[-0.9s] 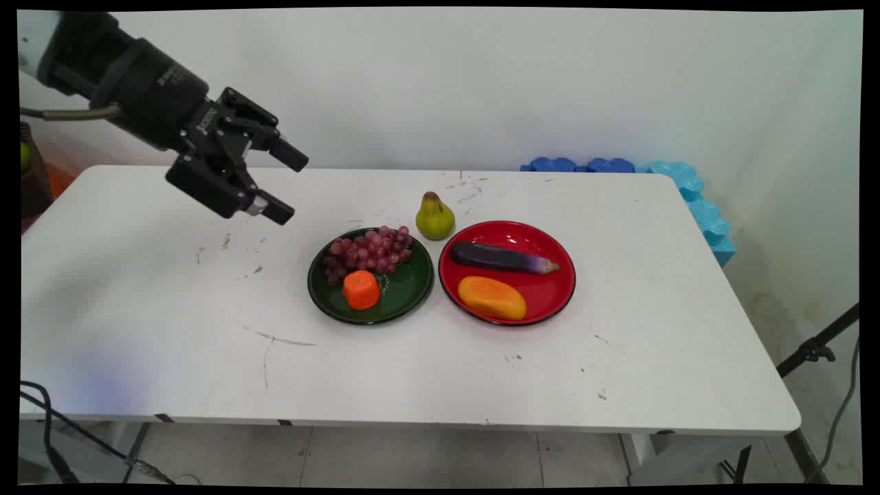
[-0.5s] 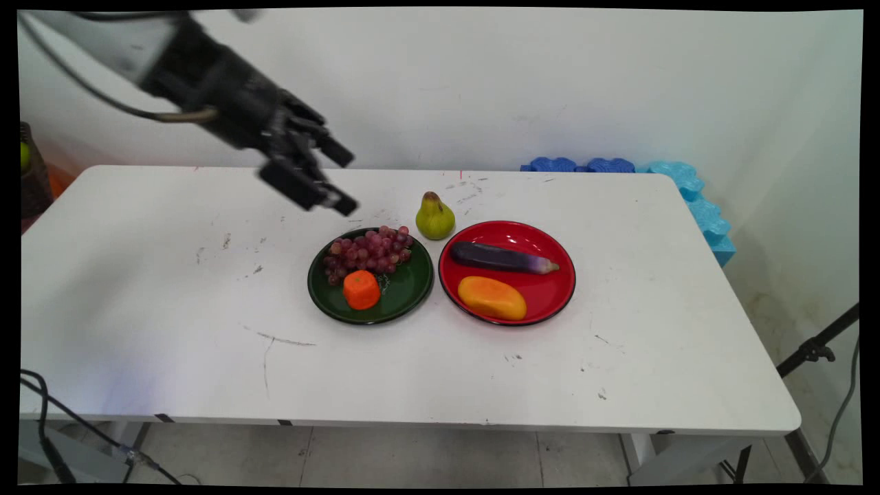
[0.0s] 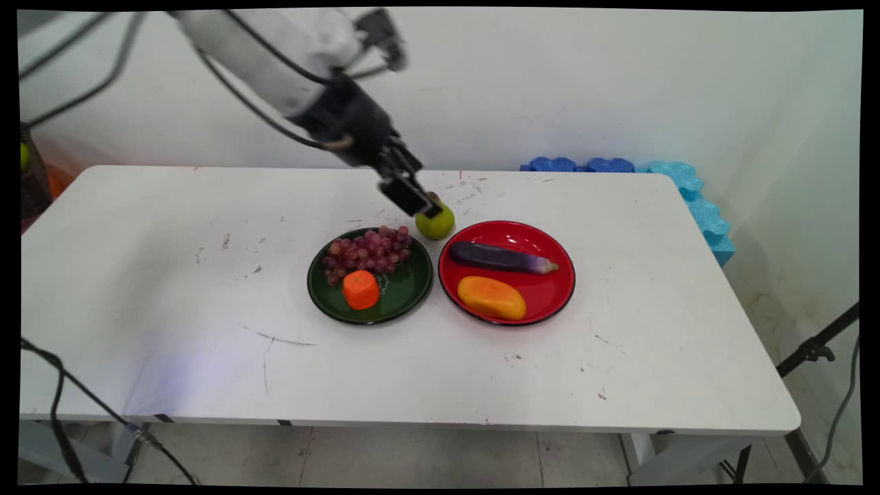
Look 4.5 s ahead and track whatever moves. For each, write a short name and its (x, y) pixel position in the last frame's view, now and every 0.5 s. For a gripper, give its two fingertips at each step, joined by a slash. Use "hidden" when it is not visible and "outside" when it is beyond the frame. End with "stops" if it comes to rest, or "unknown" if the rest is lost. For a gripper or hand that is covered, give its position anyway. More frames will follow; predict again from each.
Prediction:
purple eggplant: (500, 258) (500, 258) (500, 258) (500, 258) (506, 255) (514, 249) (517, 243) (479, 302) (452, 363) (451, 381)
black two-finger gripper: (437, 214)/(419, 169) (473, 244)/(461, 199) (489, 273)/(485, 227) (502, 282)/(500, 241) (512, 273)/(510, 243) (521, 260)/(519, 242) (528, 254)/(526, 236) (489, 316)/(487, 294) (455, 380)/(454, 355) (449, 401)/(448, 365)

